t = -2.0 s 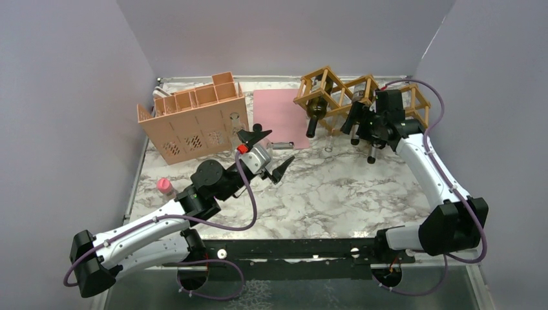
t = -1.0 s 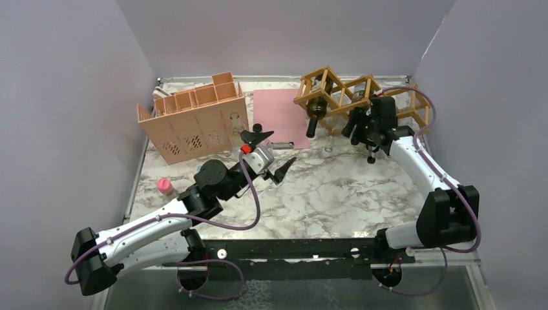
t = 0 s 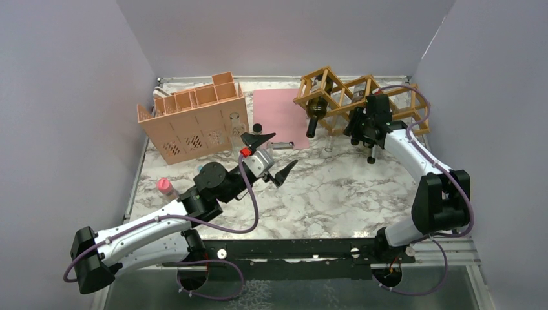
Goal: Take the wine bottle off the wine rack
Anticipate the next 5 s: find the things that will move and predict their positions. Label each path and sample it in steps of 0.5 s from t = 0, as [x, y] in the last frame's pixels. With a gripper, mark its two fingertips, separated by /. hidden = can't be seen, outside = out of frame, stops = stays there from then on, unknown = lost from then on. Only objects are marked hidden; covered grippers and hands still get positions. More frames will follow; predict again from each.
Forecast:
green wine bottle with brown label: [359, 110] [359, 110] [359, 116] [357, 127] [358, 133] [357, 138] [353, 144] [347, 150] [341, 157] [328, 170] [317, 180]
robot's left gripper: [276, 134]/[297, 159] [277, 134]/[297, 159] [277, 134]/[298, 159] [277, 134]/[298, 160] [277, 135]/[298, 160] [278, 135]/[299, 160] [278, 135]/[299, 160] [280, 137]/[300, 161] [282, 138]/[301, 162] [294, 148]/[308, 176] [303, 176]/[305, 207]
robot's right gripper: [346, 132]/[356, 136] [347, 134]/[354, 137] [347, 144]/[354, 147] [347, 156]/[353, 158] [347, 161]/[354, 164] [345, 162]/[350, 165] [344, 167]/[349, 170] [345, 177]/[350, 180] [342, 191]/[347, 192] [338, 203]/[342, 203] [330, 213]/[335, 213]

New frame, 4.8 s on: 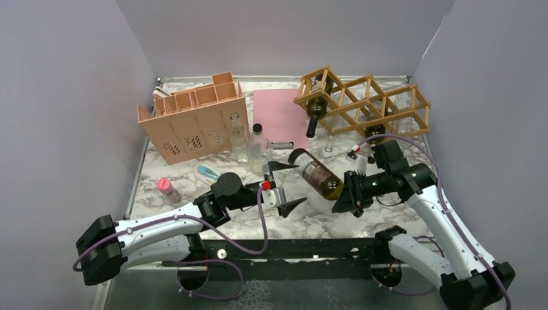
green wine bottle with brown label: [320, 177] [314, 184] [309, 188] [308, 189] [306, 189] [299, 185] [292, 180] [291, 177] [291, 176] [292, 174] [289, 164]
robot's left gripper: [301, 167]/[307, 198] [308, 180]/[307, 209] [322, 182]/[319, 210] [321, 182]/[319, 208] [320, 185]/[318, 208] [317, 180]/[319, 203] [301, 165]/[312, 186] [297, 162]/[310, 181] [297, 161]/[310, 181] [295, 151]/[314, 175] [259, 125]/[285, 145]
robot's right gripper: [333, 210]/[338, 210] [326, 214]/[332, 214] [324, 216]/[329, 216] [322, 215]/[327, 215] [320, 214]/[329, 213] [315, 193]/[334, 190] [326, 160]/[346, 154] [309, 161]/[323, 156] [298, 168]/[308, 163] [304, 161]/[310, 158] [298, 144]/[304, 141]

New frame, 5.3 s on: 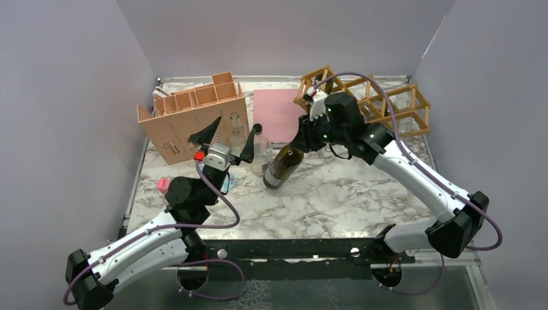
green wine bottle with brown label: [285, 163] [259, 171] [249, 166] stops
robot's left gripper: [221, 116]/[253, 128] [174, 121]/[207, 115] [164, 123]/[197, 114] [163, 123]/[196, 115] [161, 124]/[194, 115] [173, 116]/[208, 115] [256, 117]/[277, 148] [275, 132]/[291, 164] [270, 127]/[291, 153] stops
robot's right gripper: [291, 144]/[297, 141] [255, 154]/[262, 149] [238, 145]/[245, 140] [239, 149]/[246, 144] [230, 154]/[248, 141] [238, 146]/[262, 132] [299, 149]/[328, 138] [344, 144]/[373, 145] [364, 128]/[389, 138] [389, 126]/[410, 140] [391, 135]/[408, 149]

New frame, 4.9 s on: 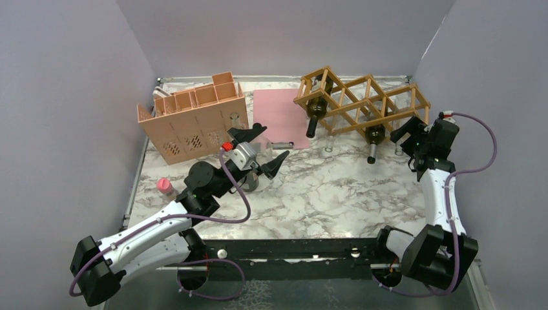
clear glass bottle: [398, 123] [398, 123] [398, 123] [398, 123] [398, 130] [397, 136] [397, 140] [397, 141] [391, 143] [365, 153] [340, 163]
robot's left gripper: [268, 127]/[289, 150] [268, 127]/[289, 150] [269, 127]/[289, 150] [268, 127]/[289, 150] [269, 128]/[290, 151] [269, 128]/[290, 151] [271, 129]/[291, 152] [272, 130]/[292, 154] [276, 133]/[295, 157] [276, 133]/[296, 157] [303, 158]/[312, 188]
robot's right gripper: [393, 133]/[410, 147] [391, 134]/[403, 144] [391, 137]/[399, 144] [391, 139]/[397, 144] [389, 148]/[394, 152] [387, 153]/[392, 158] [388, 158]/[393, 164] [390, 159]/[395, 165] [387, 161]/[392, 168] [365, 159]/[370, 163] [339, 175]/[344, 176]

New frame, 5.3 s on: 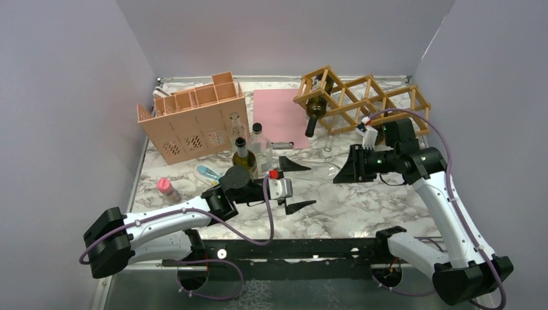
clear glass bottle: [324, 170] [314, 186] [309, 188] [305, 187] [297, 183] [295, 179] [295, 170] [290, 165] [281, 166] [275, 168] [272, 170]
robot's left gripper: [312, 170]/[317, 201] [320, 177]/[323, 207] [317, 182]/[320, 201] [312, 178]/[316, 195] [307, 172]/[314, 189] [303, 170]/[311, 186] [301, 156]/[315, 183] [250, 121]/[277, 142] [228, 118]/[258, 132] [216, 116]/[249, 129] [214, 117]/[246, 129]
robot's right gripper: [334, 180]/[340, 180] [324, 194]/[329, 192] [324, 198]/[328, 196] [317, 189]/[332, 183] [310, 174]/[321, 173] [309, 164]/[313, 164] [312, 160]/[318, 160] [302, 144]/[308, 143] [285, 145]/[293, 143] [269, 147]/[277, 143] [264, 151]/[272, 148]

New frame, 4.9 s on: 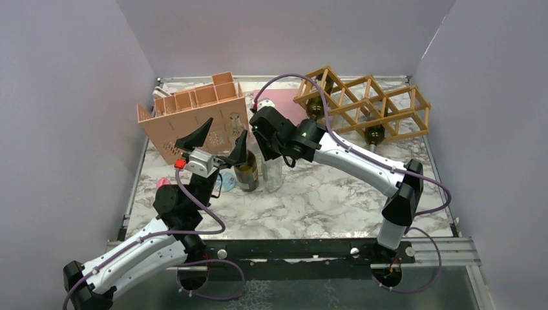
green wine bottle with black neck: [319, 104] [319, 104] [319, 104] [319, 104] [319, 104] [319, 104] [319, 104] [321, 109] [323, 117] [326, 129] [329, 137]
robot's right gripper: [264, 151]/[272, 148] [259, 150]/[278, 140] [295, 136]/[322, 128] [320, 133]/[349, 133] [301, 121]/[324, 125] [304, 119]/[319, 125] [304, 121]/[313, 126] [310, 127]/[316, 130] [317, 141]/[323, 143] [320, 153]/[326, 155] [327, 168]/[334, 169]

